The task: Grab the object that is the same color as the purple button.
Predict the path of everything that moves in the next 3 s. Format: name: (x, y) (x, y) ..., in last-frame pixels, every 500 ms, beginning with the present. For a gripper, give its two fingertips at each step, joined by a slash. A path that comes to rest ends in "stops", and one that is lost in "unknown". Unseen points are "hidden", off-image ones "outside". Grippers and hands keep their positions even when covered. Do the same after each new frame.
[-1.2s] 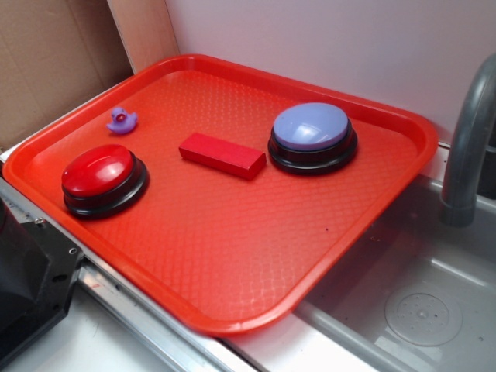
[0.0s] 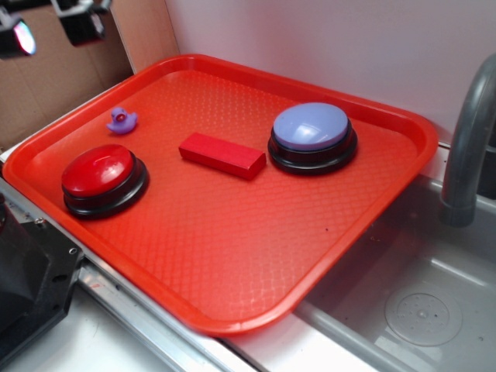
small purple rubber duck: (122, 122) (122, 122) (122, 122) (122, 122) (120, 124) (100, 114) (58, 71)
robot's right gripper: (24, 46)/(82, 37) (79, 102)/(131, 93) (83, 107)/(130, 100) (85, 102)/(132, 94) (111, 119)/(155, 112) (116, 127)/(149, 123) (54, 63)/(89, 59)

